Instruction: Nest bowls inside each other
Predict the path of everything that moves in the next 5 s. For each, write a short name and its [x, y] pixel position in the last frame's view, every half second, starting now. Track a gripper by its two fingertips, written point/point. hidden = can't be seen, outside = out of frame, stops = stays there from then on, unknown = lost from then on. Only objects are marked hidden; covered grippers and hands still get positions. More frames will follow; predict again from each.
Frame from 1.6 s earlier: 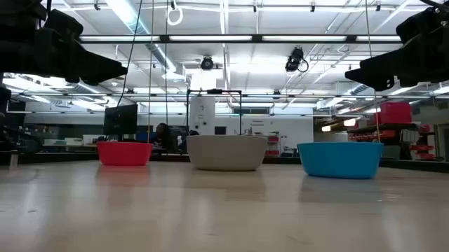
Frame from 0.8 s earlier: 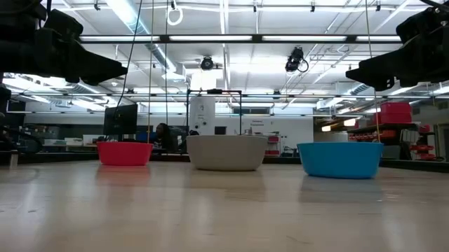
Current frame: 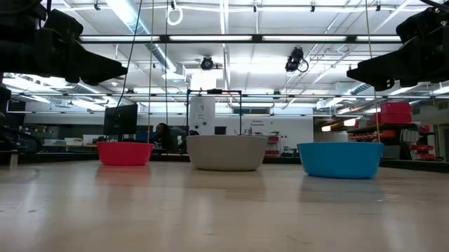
blue bowl: [340, 160] [340, 160] [340, 160] [340, 160] [340, 160] [340, 160] [322, 144] [255, 59] [226, 138] hidden hidden
robot's left gripper: [128, 72]/[122, 67] [128, 71]/[122, 67] [127, 73]/[122, 64] [127, 72]/[121, 62] [126, 67]/[118, 57] [125, 76]/[117, 66] [125, 76]/[117, 67] [125, 77]/[118, 68] [125, 79]/[118, 70] [125, 82]/[119, 74] [126, 115]/[126, 110]
robot's right gripper: [357, 68]/[347, 75] [358, 68]/[346, 75] [357, 55]/[345, 65] [346, 83]/[344, 88] [360, 115]/[355, 125] [349, 141]/[349, 152] [323, 150]/[323, 150] [257, 67]/[257, 67] [235, 127]/[235, 127] [230, 128]/[235, 130] [207, 90]/[213, 96]

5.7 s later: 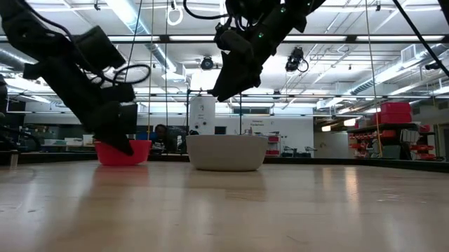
red bowl: [123, 153] [133, 146] [164, 118] [205, 131] [224, 134] [228, 131] hidden hidden hidden hidden hidden
robot's left gripper: [128, 154]/[131, 155] [145, 151]/[145, 151] [177, 121]/[177, 121] [224, 142]/[224, 142] [232, 143]/[232, 143] [232, 140]/[231, 141] [227, 85]/[226, 79] [209, 110]/[208, 108] [214, 99]/[214, 97] [212, 63]/[212, 56] [210, 57]/[209, 49]
robot's right gripper: [215, 95]/[220, 100] [215, 80]/[218, 85] [278, 33]/[280, 39] [299, 61]/[299, 67] [304, 65]/[303, 72] [307, 70]/[307, 79] [315, 76]/[313, 87] [413, 72]/[399, 94] outside outside outside

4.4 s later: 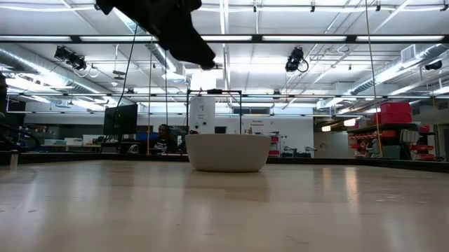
purple bowl: hidden hidden hidden [373, 90] [274, 87] [224, 106] [231, 123] [238, 135] [235, 145] stops
robot's left gripper: [214, 66]/[214, 58] [210, 56]/[209, 48] [206, 58]/[206, 52] [161, 57]/[160, 49] [128, 91]/[125, 82] [128, 96]/[124, 89] [127, 96]/[122, 88] [127, 96]/[122, 88] [127, 96]/[122, 89] [118, 96]/[108, 86] [52, 118]/[19, 101]
robot's right gripper: outside outside outside [327, 81]/[327, 81] [255, 75]/[255, 75] [230, 114]/[230, 114] [247, 119]/[247, 119] [251, 135]/[251, 135] [241, 133]/[248, 138] [220, 105]/[228, 110] [203, 51]/[213, 54]

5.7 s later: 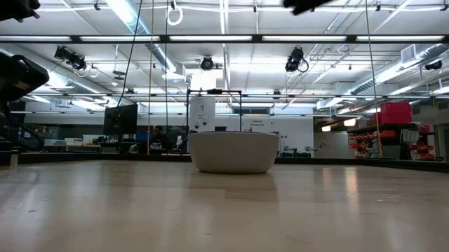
purple bowl: [234, 148] [234, 148] [234, 148] [234, 148] [234, 148] [234, 148] [233, 147] [229, 147] [224, 146] hidden hidden
yellow bowl: hidden hidden hidden hidden hidden [180, 68] [217, 81] [220, 111] [225, 130] [223, 137] [222, 141]
large white bowl: [234, 153] [234, 153] [234, 153] [234, 153] [234, 153] [234, 153] [232, 153] [230, 153] [224, 153] stops
robot's left gripper: outside outside outside outside [23, 168]/[23, 168] [219, 77]/[219, 77] [233, 104]/[233, 104] [233, 128]/[233, 128] [227, 145]/[227, 145] [237, 130]/[236, 127] [237, 120]/[237, 115]
robot's right gripper: [284, 7]/[293, 14] [371, 43]/[360, 65] outside/[420, 8] outside outside outside outside outside outside outside outside

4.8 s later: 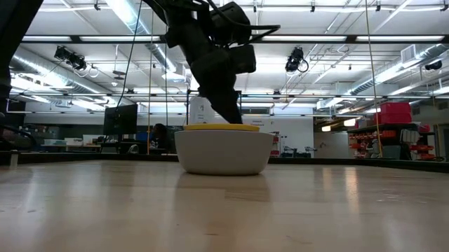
robot's left gripper: [239, 129]/[237, 124] [243, 71]/[242, 61] [236, 18]/outside [220, 42]/[199, 23] [211, 41]/[183, 22] [214, 35]/[187, 16] [213, 35]/[187, 16] [208, 34]/[179, 13] [206, 36]/[177, 15] [202, 12]/outside [67, 9]/outside
robot's right gripper: outside outside outside outside outside outside outside outside/[371, 18] [418, 15]/[376, 38] [376, 46]/[351, 62] [377, 45]/[350, 61]

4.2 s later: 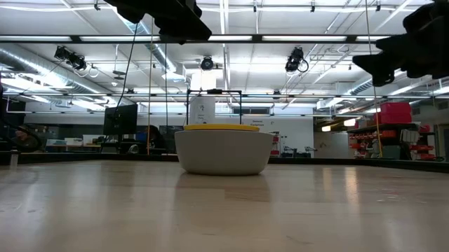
robot's left gripper: [206, 37]/[177, 14] outside [53, 22]/outside [98, 60]/[67, 42] [122, 74]/[107, 62] [127, 76]/[116, 67] stops

